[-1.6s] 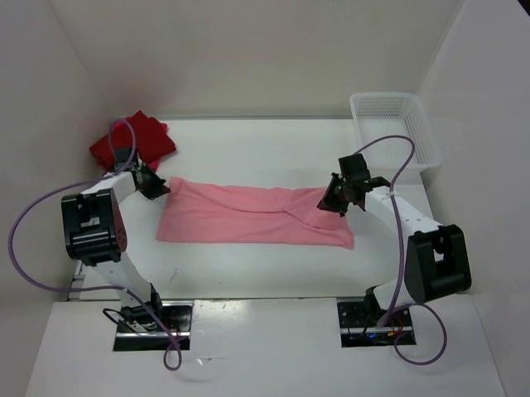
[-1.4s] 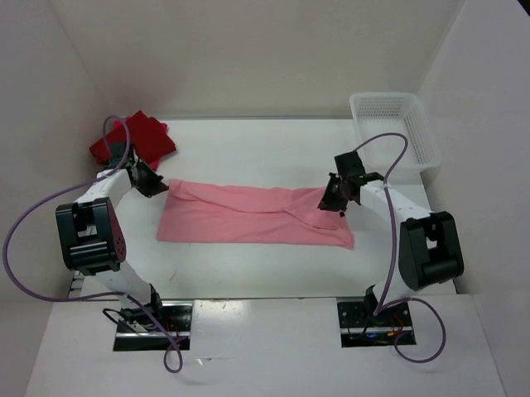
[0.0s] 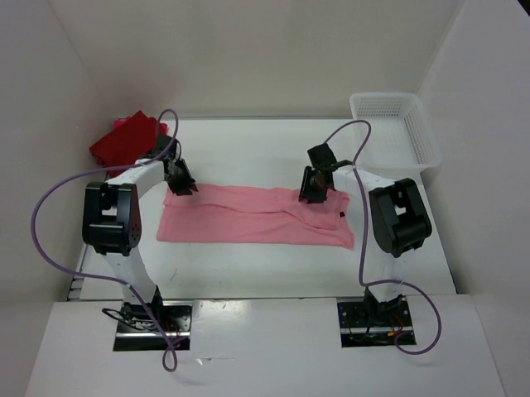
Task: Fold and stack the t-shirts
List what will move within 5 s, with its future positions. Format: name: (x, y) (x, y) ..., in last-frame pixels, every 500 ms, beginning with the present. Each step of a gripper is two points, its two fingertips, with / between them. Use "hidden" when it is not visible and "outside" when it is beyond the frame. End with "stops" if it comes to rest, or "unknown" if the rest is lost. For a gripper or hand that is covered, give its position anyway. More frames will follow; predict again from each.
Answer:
robot's left gripper: (192, 192)/(196, 190) (190, 194)/(193, 192) (191, 194)/(194, 192) (192, 193)/(195, 191) (196, 188)/(200, 185) (184, 195)/(188, 192) (189, 187)/(194, 183) (230, 171)/(236, 169) (280, 193)/(286, 192) stops
robot's right gripper: (300, 199)/(308, 201) (300, 200)/(301, 200) (298, 210)/(298, 210) (281, 229)/(285, 230) (302, 221)/(302, 221) (336, 233)/(336, 233) (334, 200)/(335, 201) (337, 199)/(340, 201) (336, 202)/(338, 204) (335, 204)/(335, 204) (340, 202)/(340, 202)

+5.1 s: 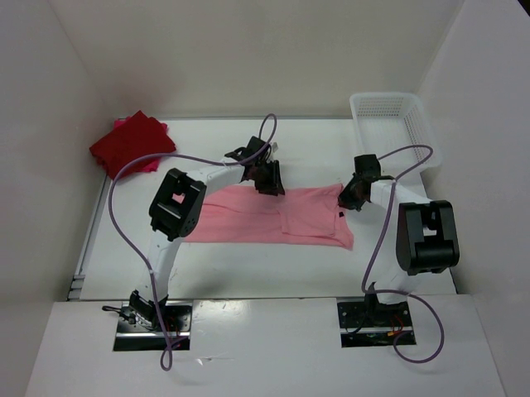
pink t-shirt: (254, 215) (254, 215) (254, 215) (254, 215) (254, 215) (254, 215) (254, 215) (253, 215) (238, 199) (229, 188) (229, 187)
robot's left gripper: (278, 194)/(284, 193) (278, 193)/(283, 193) (278, 194)/(284, 193) (277, 193)/(282, 192) (275, 192)/(281, 190) (271, 191)/(277, 189) (265, 195)/(271, 194) (256, 187)/(258, 186) (242, 180)/(242, 180) (218, 169)/(219, 168) (200, 168)/(201, 168)
robot's right gripper: (340, 204)/(340, 204) (334, 207)/(335, 208) (335, 207)/(335, 207) (341, 208)/(341, 208) (341, 215)/(341, 215) (328, 211)/(328, 211) (317, 236)/(317, 236) (301, 198)/(301, 198) (284, 182)/(284, 182) (249, 140)/(252, 141) (234, 173)/(243, 176)

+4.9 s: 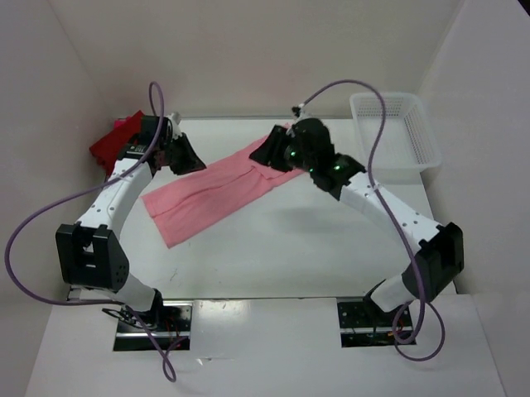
pink t-shirt: (229, 187) (230, 188) (231, 188) (236, 193) (246, 205) (255, 216) (247, 204) (240, 194) stops
robot's left gripper: (204, 167)/(204, 166) (193, 170)/(195, 169) (192, 171)/(195, 170) (209, 166)/(219, 163) (241, 153)/(256, 152) (262, 147)/(263, 147) (236, 129)/(236, 129) (201, 160)/(218, 153) (202, 229)/(215, 224) (199, 262)/(209, 253) (205, 261)/(206, 260)
robot's right gripper: (249, 158)/(258, 161) (213, 234)/(222, 236) (202, 223)/(202, 223) (240, 245)/(240, 245) (273, 258)/(279, 260) (281, 255)/(288, 257) (283, 251)/(291, 254) (274, 247)/(284, 250) (266, 247)/(276, 251) (267, 257)/(277, 261) (268, 262)/(271, 263)

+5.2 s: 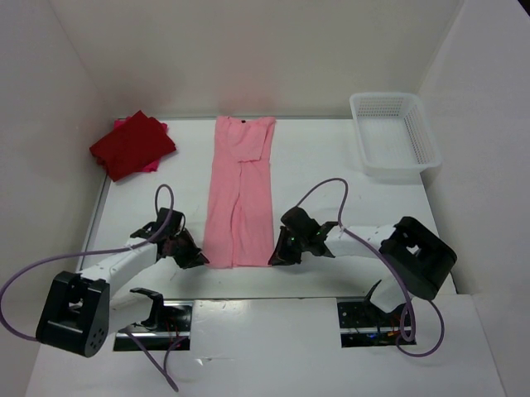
pink t-shirt: (240, 194) (243, 203) (244, 184) (244, 177) stops
robot's left gripper: (207, 262)/(207, 262) (217, 261)/(217, 261) (218, 207)/(218, 207) (216, 179)/(216, 179) (206, 176)/(218, 167) (238, 199)/(243, 195) (232, 216)/(237, 212) (226, 220)/(235, 213) (204, 224)/(213, 216) (212, 231)/(221, 223) (216, 224)/(217, 223)
robot's right gripper: (270, 263)/(270, 263) (279, 263)/(279, 263) (275, 201)/(275, 201) (276, 176)/(276, 176) (271, 172)/(275, 173) (260, 174)/(260, 174) (248, 187)/(248, 187) (236, 156)/(236, 156) (268, 184)/(268, 184) (277, 220)/(285, 223) (270, 214)/(273, 216)

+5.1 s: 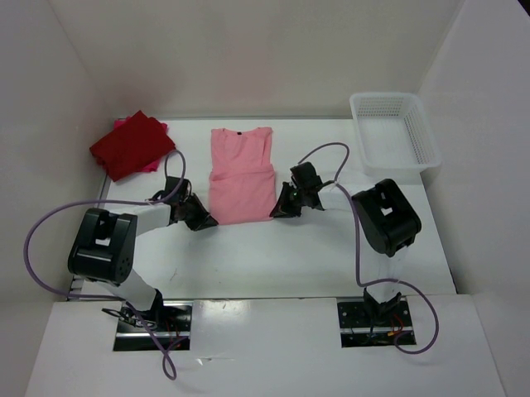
robot's left gripper: (216, 223)/(216, 223) (213, 238)/(213, 238) (211, 177)/(211, 177) (215, 167)/(216, 166) (209, 148)/(221, 139) (230, 195)/(240, 187) (225, 181)/(237, 172) (225, 161)/(230, 157) (224, 155)/(228, 151) (219, 158)/(226, 152) (192, 166)/(206, 155)
robot's right gripper: (272, 215)/(272, 215) (280, 237)/(280, 237) (276, 173)/(276, 173) (275, 160)/(275, 160) (276, 153)/(279, 154) (253, 156)/(253, 156) (265, 139)/(265, 139) (271, 122)/(271, 122) (261, 183)/(261, 183) (263, 206)/(263, 206) (267, 179)/(273, 181)

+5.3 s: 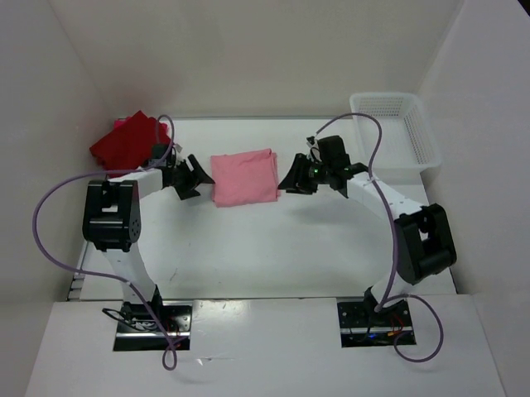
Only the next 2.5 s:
pink t-shirt: (244, 178) (246, 178) (252, 166) (157, 140) (134, 150) (133, 155)
robot's left gripper: (200, 192)/(213, 181) (222, 180)/(230, 174) (237, 154)/(237, 154) (155, 103)/(155, 103) (108, 168)/(117, 147) (99, 177)/(110, 154)
robot's right gripper: (279, 187)/(285, 190) (288, 191)/(296, 193) (289, 189)/(297, 192) (291, 189)/(299, 192) (290, 191)/(297, 193) (287, 197)/(304, 203)

